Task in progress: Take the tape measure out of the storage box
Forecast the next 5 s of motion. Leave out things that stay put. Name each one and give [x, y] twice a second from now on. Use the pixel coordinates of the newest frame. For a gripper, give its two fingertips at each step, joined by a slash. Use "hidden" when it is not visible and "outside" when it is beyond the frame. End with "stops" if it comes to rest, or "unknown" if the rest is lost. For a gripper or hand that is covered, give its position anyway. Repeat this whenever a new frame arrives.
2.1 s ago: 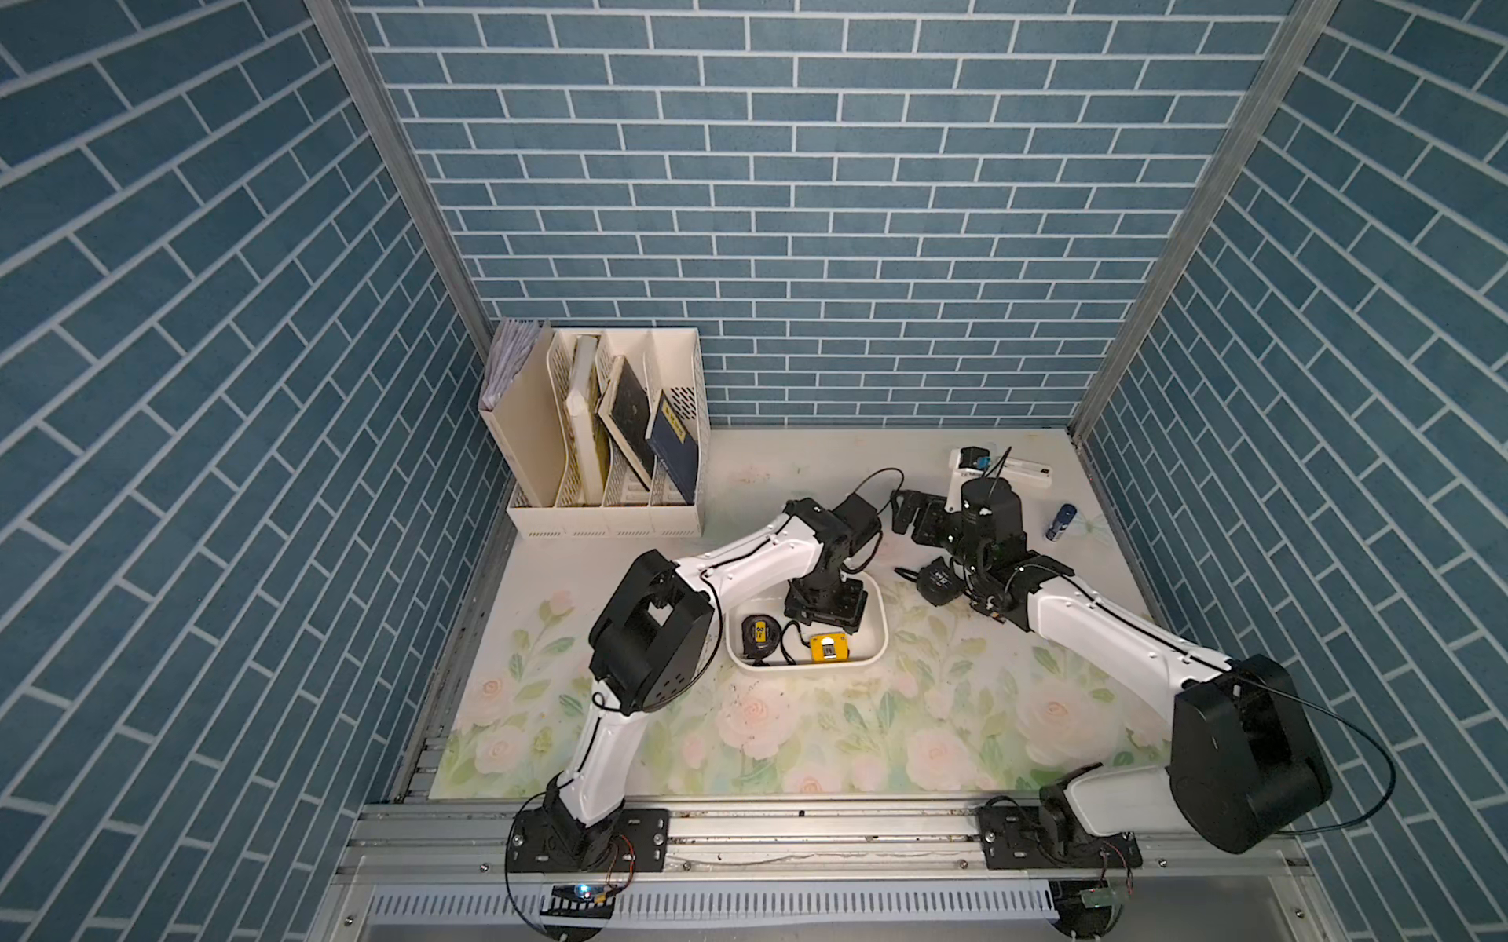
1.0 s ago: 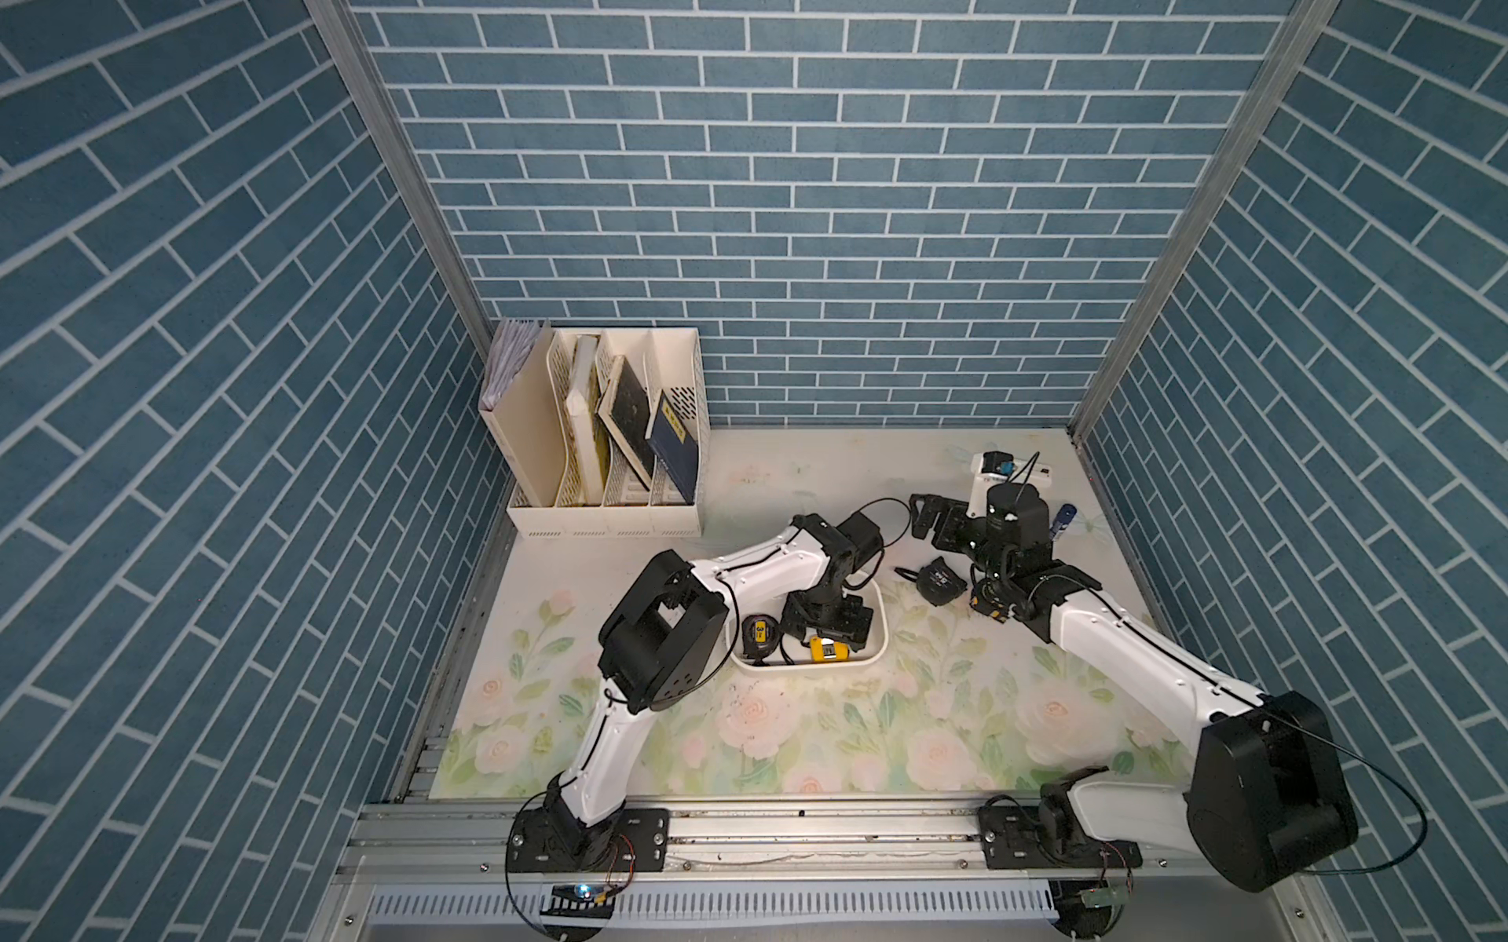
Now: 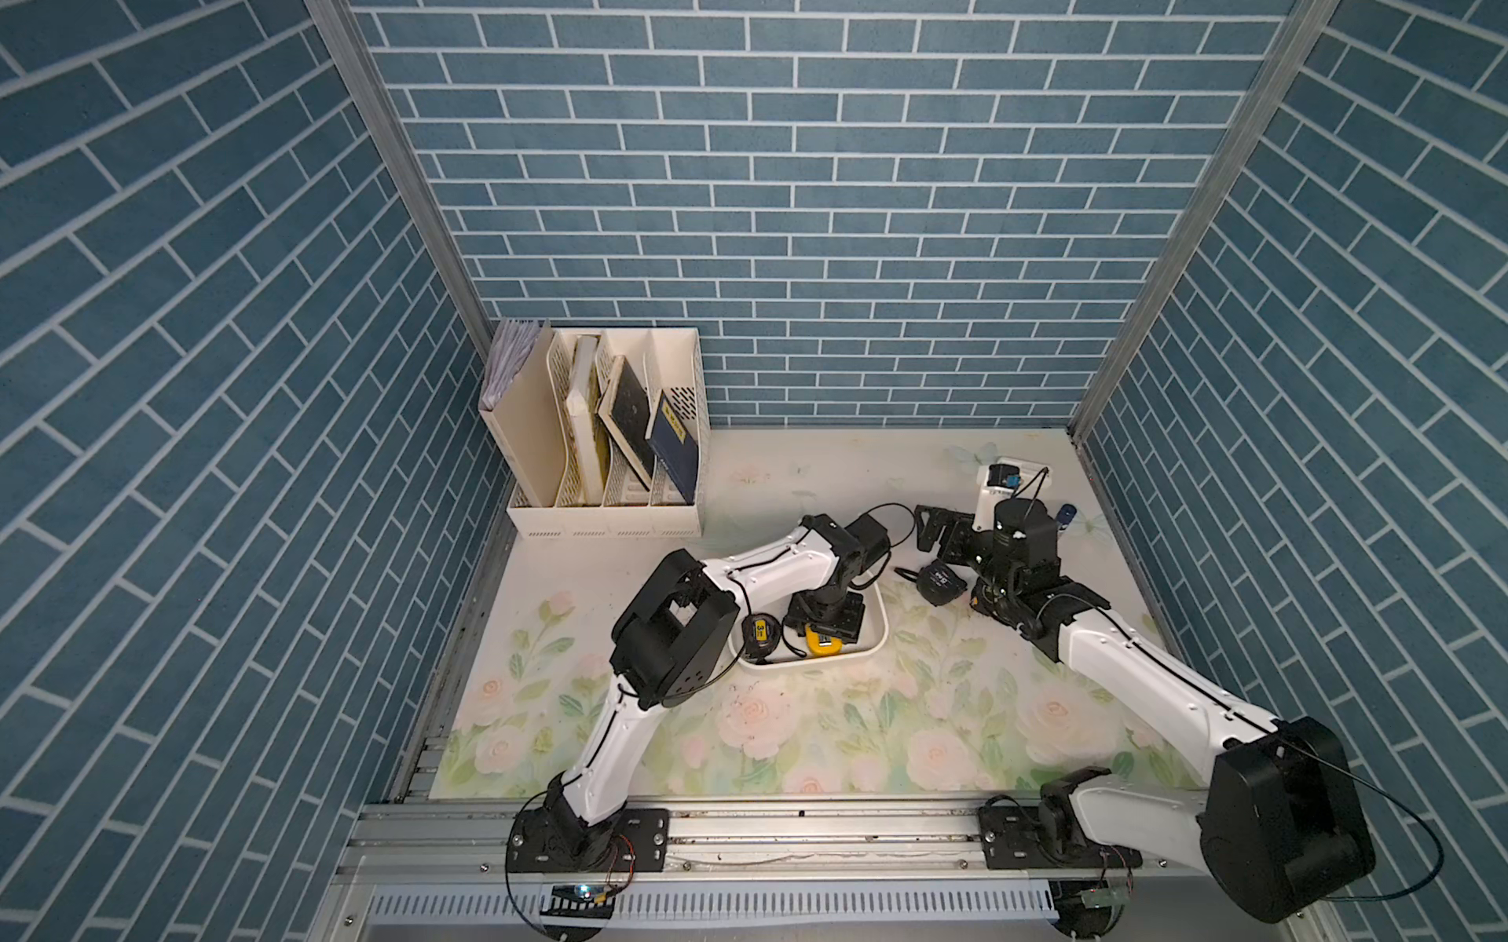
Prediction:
yellow tape measure: [825, 638] [834, 584] [847, 555] [862, 533] [877, 524] [883, 525] [884, 527] [888, 527] [897, 523] [926, 520] hidden
robot's left gripper: [805, 630]/[844, 640] [815, 575]/[854, 582] [830, 541]/[869, 540] [845, 527]/[884, 522] [856, 518]/[894, 510] [860, 521]/[897, 511] [862, 521]/[898, 511] [864, 521]/[899, 511] [864, 517]/[903, 506] [826, 503]/[871, 491] [791, 486]/[840, 479]
robot's right gripper: [918, 509]/[970, 518] [925, 513]/[977, 522] [928, 566]/[970, 577] [881, 580]/[916, 579] [867, 541]/[900, 534] [858, 527]/[889, 519] [860, 522]/[883, 516] [864, 516]/[872, 514] [874, 515]/[884, 512] [909, 522]/[923, 522] [955, 582]/[972, 584]

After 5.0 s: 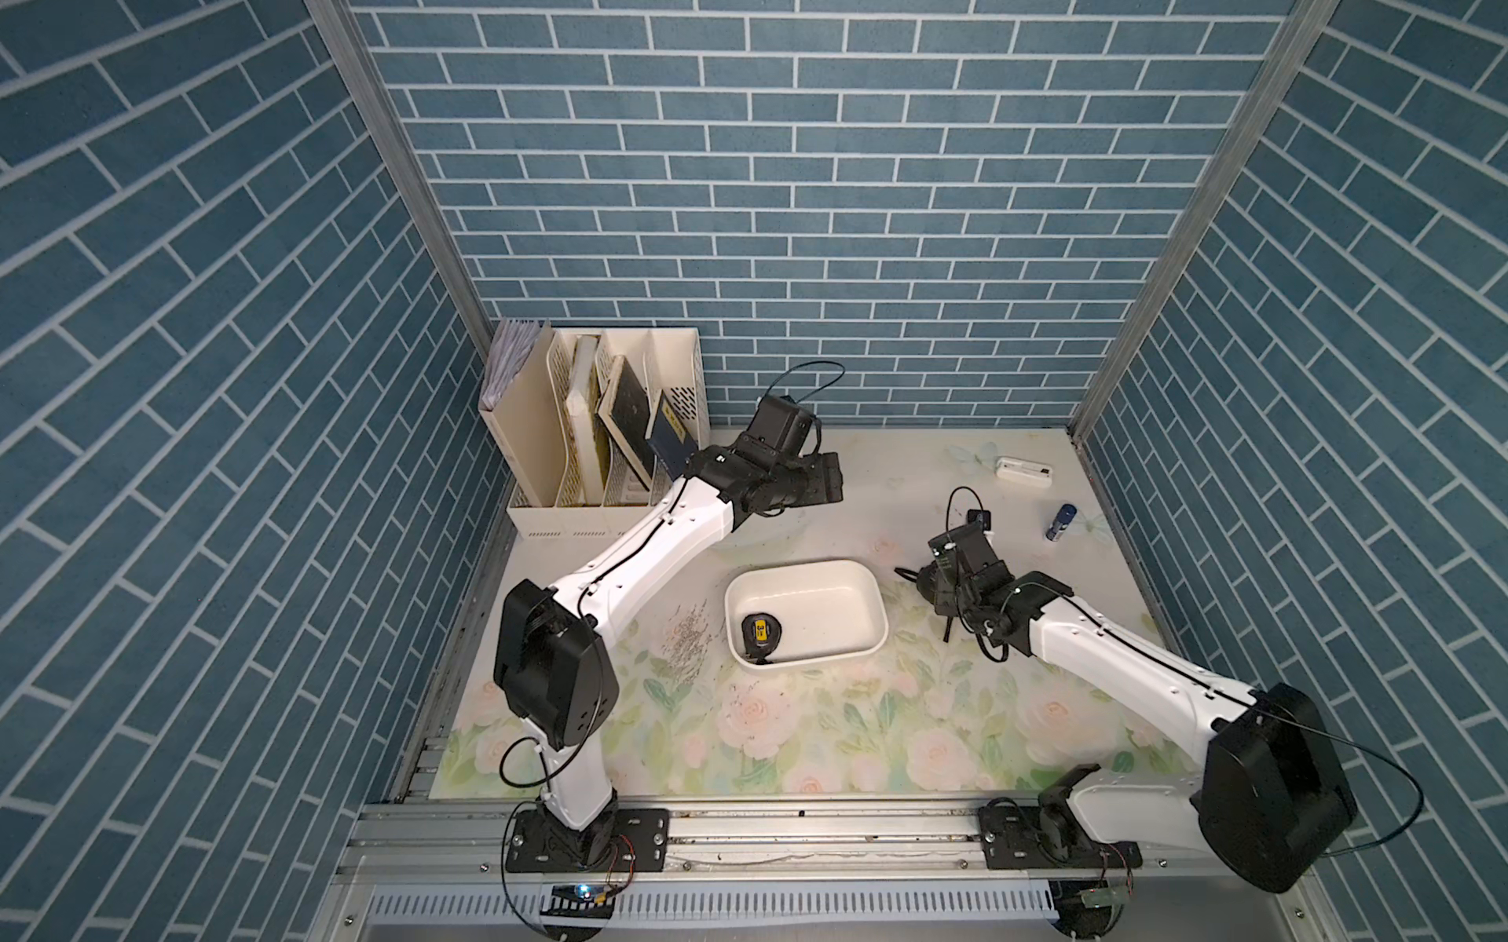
robot's left gripper: [791, 486]/[840, 479] [779, 500]/[828, 495] [773, 503]/[822, 498] [772, 502]/[822, 497] [765, 510]/[816, 508] [765, 608]/[816, 621] [746, 630]/[797, 640] [756, 622]/[805, 633] [739, 620]/[787, 628] [746, 620]/[791, 628] [754, 623]/[795, 631]
robot's right gripper: [955, 582]/[972, 584] [976, 641]/[993, 643] [976, 653]/[992, 655] [958, 645]/[1002, 651] [938, 615]/[999, 628] [943, 550]/[1006, 569] stops

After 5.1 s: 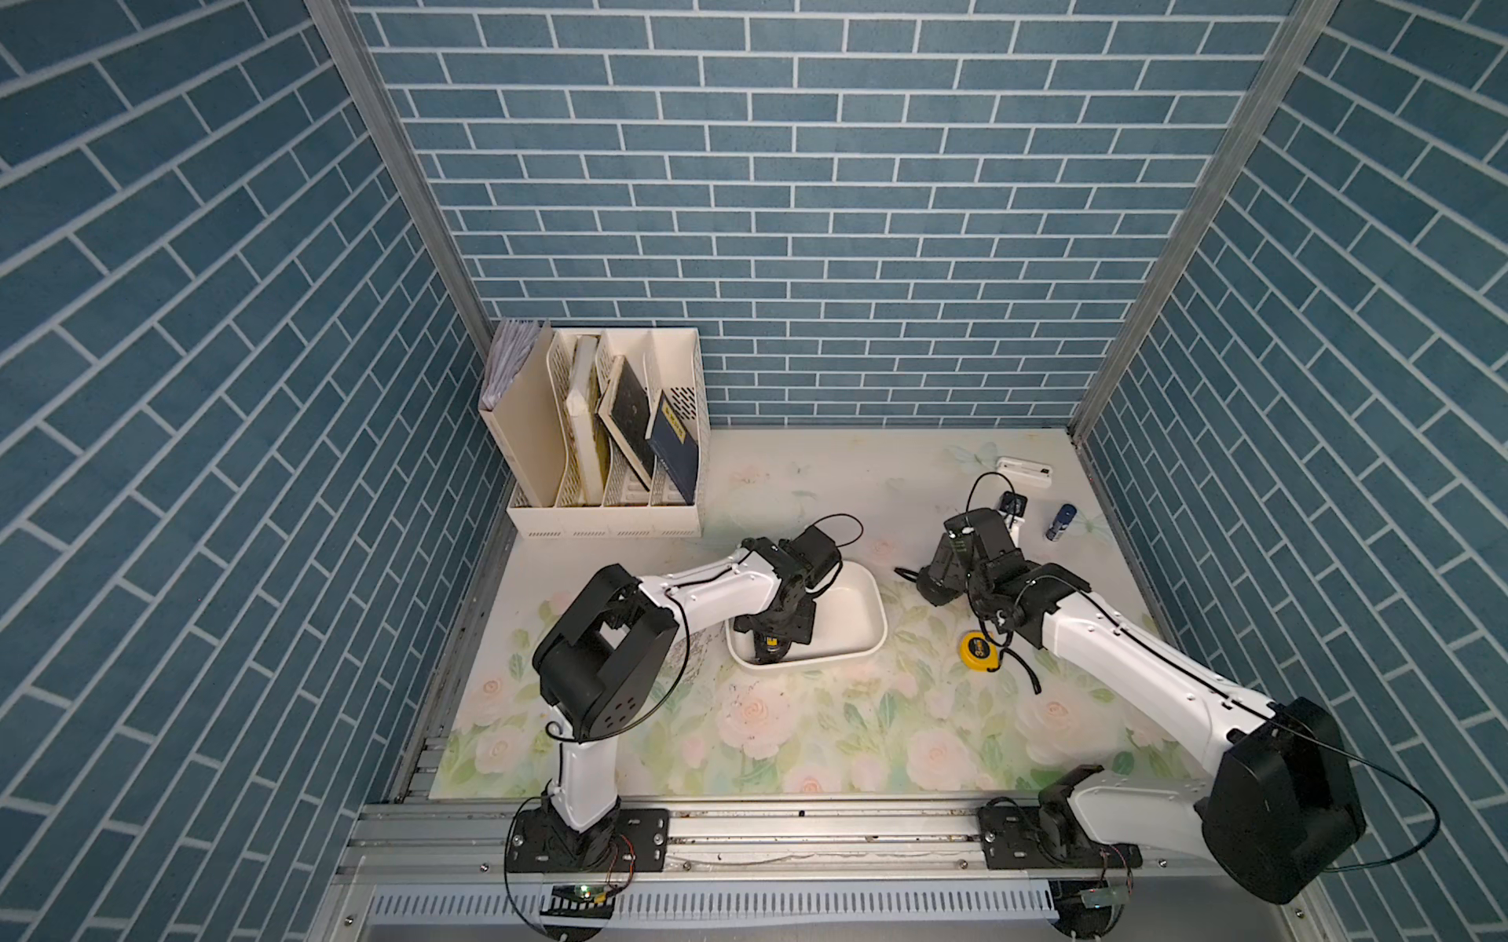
black tape measure with yellow label: [773, 638] [778, 641] [782, 638] [803, 601] [832, 566] [857, 543] [872, 534] stops
robot's left gripper: [754, 624]/[796, 632] [759, 634]/[798, 642] [763, 630]/[801, 638] [785, 590]/[825, 597] [813, 551]/[853, 551] [839, 534]/[878, 530] [856, 523]/[894, 516] stops
robot's right gripper: [949, 549]/[1010, 569] [950, 548]/[1010, 568] [951, 547]/[1011, 568] [940, 553]/[998, 571] [920, 565]/[969, 578] [888, 567]/[923, 567] [874, 562]/[904, 558] [872, 552]/[898, 547] [870, 547]/[893, 544] [870, 533]/[891, 530] [866, 526]/[880, 524]

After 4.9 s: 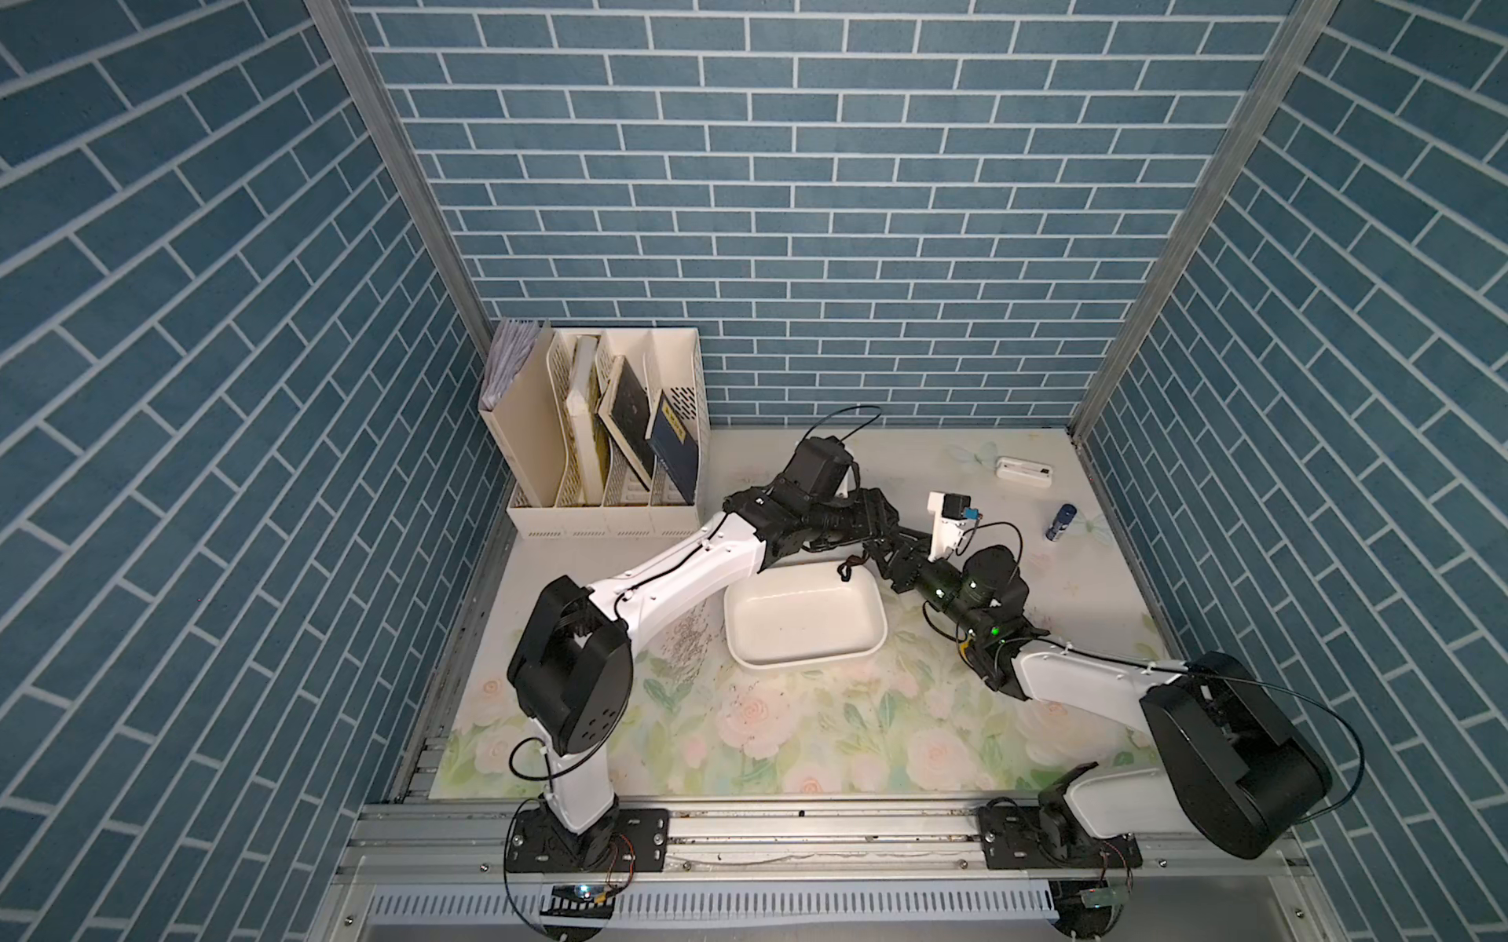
black tape measure with yellow label: [881, 535] [889, 532] [906, 548] [934, 588] [934, 616] [932, 633] stops
robot's left gripper: [862, 527]/[898, 518] [861, 524]/[897, 515] [843, 517]/[886, 504] [812, 517]/[860, 509] [801, 526]/[849, 519] [798, 530]/[846, 524] [793, 535]/[841, 529] [792, 535]/[841, 529] [779, 526]/[835, 523] [598, 524]/[661, 507] [550, 569]/[608, 547]
robot's right gripper: [866, 527]/[881, 525] [868, 526]/[882, 524] [902, 524]/[919, 524] [930, 573]/[949, 580] [911, 619]/[928, 627] [903, 634]/[920, 643] [906, 634]/[926, 646] [903, 624]/[945, 649] [932, 575]/[985, 596] [1001, 552]/[1064, 563] [998, 550]/[1055, 556]

